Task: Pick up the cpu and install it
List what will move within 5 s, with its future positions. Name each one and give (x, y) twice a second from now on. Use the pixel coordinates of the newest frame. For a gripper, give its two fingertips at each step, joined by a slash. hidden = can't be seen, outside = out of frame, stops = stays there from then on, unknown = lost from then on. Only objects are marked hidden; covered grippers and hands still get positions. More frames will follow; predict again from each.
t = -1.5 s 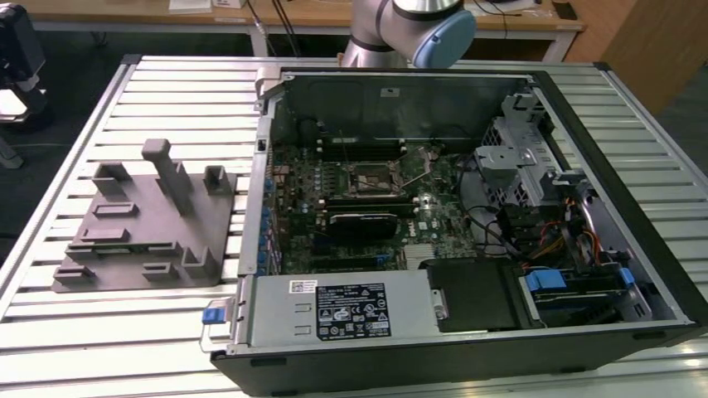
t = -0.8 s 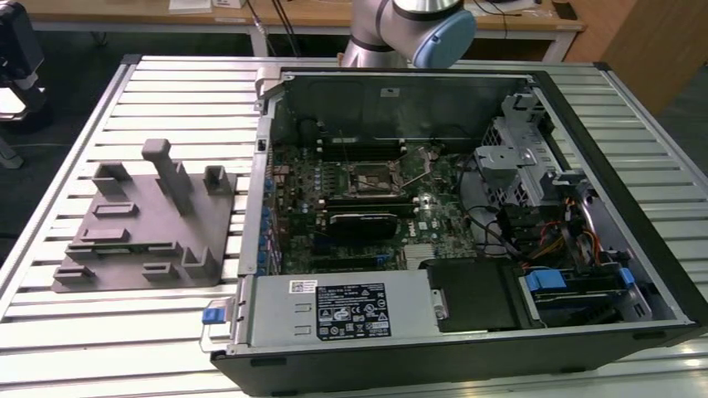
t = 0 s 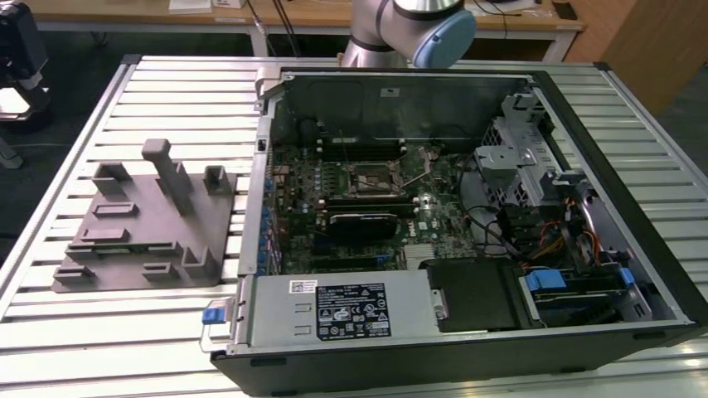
silver square CPU: (8, 104) (16, 104) (24, 104) (32, 104) (40, 104) (47, 104) (55, 104) (66, 104) (75, 104) (83, 104) (92, 104)
gripper: (54, 123)/(11, 124) (60, 123)/(17, 124) (67, 123)/(25, 124) (75, 122)/(33, 124) (83, 122)/(41, 124) (91, 122)/(48, 123) (98, 122)/(56, 123) (106, 122)/(64, 123) (114, 122)/(72, 123) (122, 121)/(81, 123) (131, 121)/(89, 123)

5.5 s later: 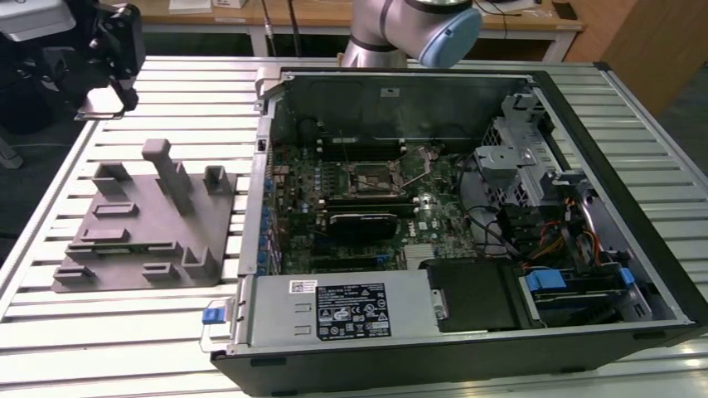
silver square CPU: (102, 103) (110, 103) (118, 103) (127, 103) (135, 103) (144, 103) (153, 103) (162, 103) (171, 103) (180, 103) (189, 103)
gripper: (139, 121)/(97, 122) (146, 121)/(105, 122) (154, 121)/(113, 122) (162, 121)/(121, 122) (170, 120)/(129, 122) (179, 120)/(138, 122) (187, 120)/(146, 121) (196, 120)/(155, 121) (204, 120)/(163, 121) (212, 120)/(172, 121) (220, 119)/(180, 121)

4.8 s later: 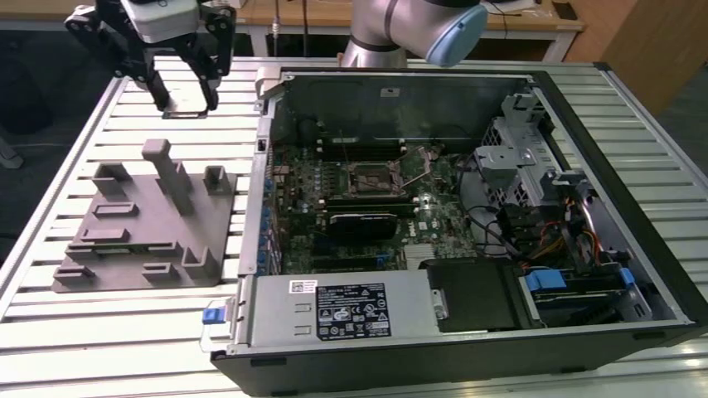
silver square CPU: (186, 103) (195, 103) (204, 103) (214, 103) (223, 103) (232, 103) (242, 103) (252, 103) (262, 103) (273, 102) (283, 102)
gripper: (217, 120)/(177, 121) (225, 119)/(185, 121) (234, 119)/(194, 120) (243, 119)/(203, 120) (252, 119)/(212, 120) (260, 119)/(220, 120) (269, 119)/(229, 120) (278, 118)/(239, 120) (288, 118)/(248, 119) (297, 118)/(258, 119) (307, 118)/(268, 119)

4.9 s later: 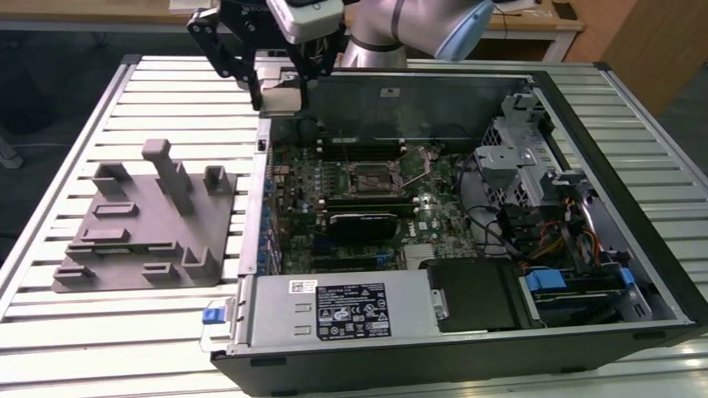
silver square CPU: (281, 102) (292, 102) (302, 102) (311, 102) (320, 102) (330, 102) (339, 103) (346, 105) (352, 108) (358, 111) (364, 114)
gripper: (305, 118)/(266, 119) (315, 118)/(276, 119) (325, 118)/(286, 119) (334, 118)/(296, 119) (343, 118)/(305, 119) (351, 118)/(313, 119) (359, 118)/(321, 119) (367, 119)/(329, 120) (375, 120)/(337, 121) (381, 123)/(344, 124) (383, 127)/(347, 129)

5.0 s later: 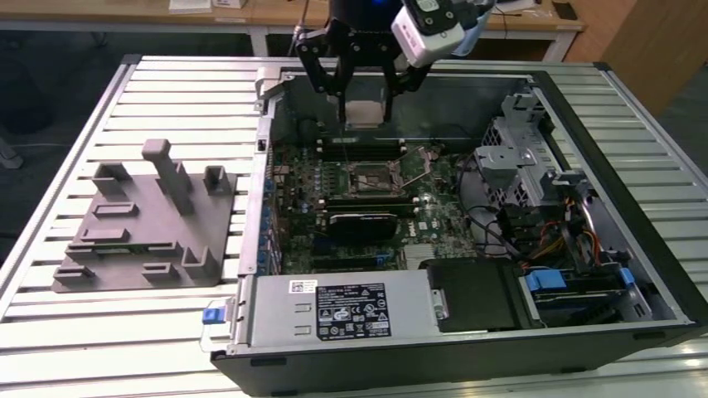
silver square CPU: (364, 114) (364, 119) (363, 125) (363, 130) (362, 133) (362, 135) (362, 136) (361, 138) stops
gripper: (383, 127)/(347, 129) (382, 133)/(347, 134) (382, 138)/(346, 139) (381, 142)/(346, 143) (381, 145)/(346, 146) (380, 146)/(346, 148) (380, 148)/(346, 149) (379, 149)/(345, 150) stops

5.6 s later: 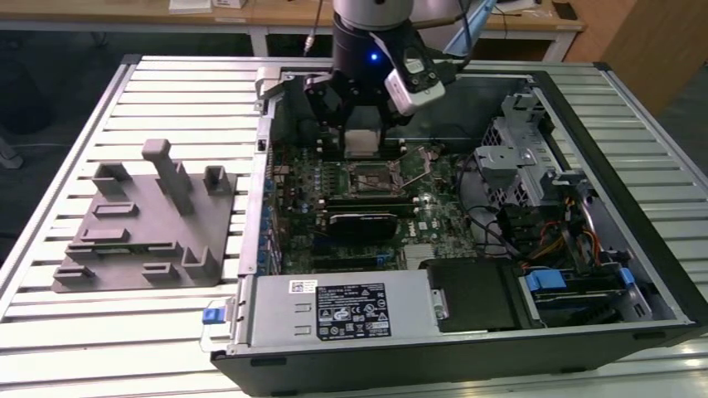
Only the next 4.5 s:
gripper: (378, 153)/(346, 154) (379, 153)/(348, 154) (380, 152)/(349, 153) (381, 152)/(350, 153) (382, 152)/(351, 152) (382, 151)/(352, 151) (383, 150)/(353, 151) (386, 150)/(357, 150) stops

